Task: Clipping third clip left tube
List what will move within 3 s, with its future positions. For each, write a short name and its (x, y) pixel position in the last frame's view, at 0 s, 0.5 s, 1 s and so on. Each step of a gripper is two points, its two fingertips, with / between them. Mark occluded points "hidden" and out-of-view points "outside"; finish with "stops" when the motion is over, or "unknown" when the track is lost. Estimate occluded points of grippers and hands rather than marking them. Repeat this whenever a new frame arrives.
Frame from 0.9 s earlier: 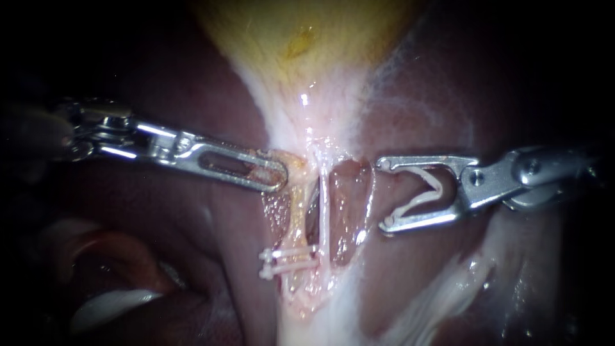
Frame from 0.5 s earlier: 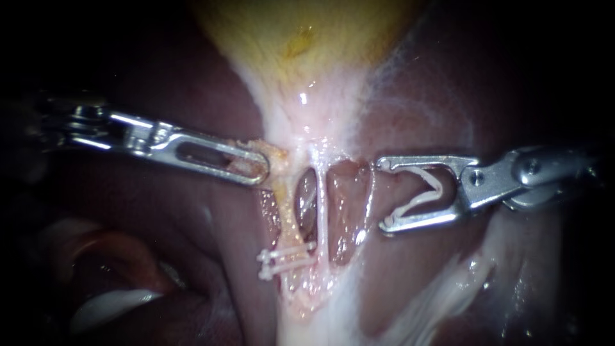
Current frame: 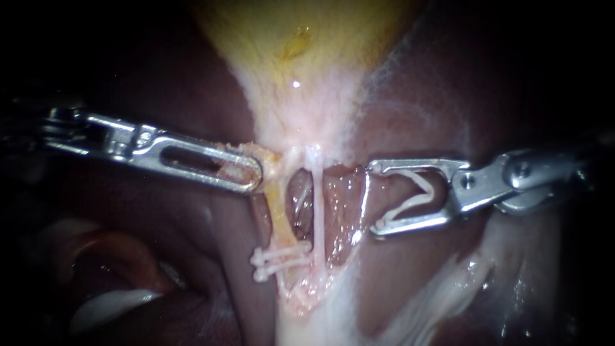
white surgical clip: (404, 199) (353, 219) (310, 228) (286, 228) (274, 223) stops
yellowish duct: (281, 217) (281, 217) (278, 218) (265, 218) (258, 217) (267, 217) (276, 216)
right gripper: (369, 166)/(373, 231) (320, 189)/(321, 251) (282, 200)/(280, 259) (263, 203)/(254, 258) (247, 199)/(241, 250) (242, 199)/(242, 249) (236, 199)/(243, 249)

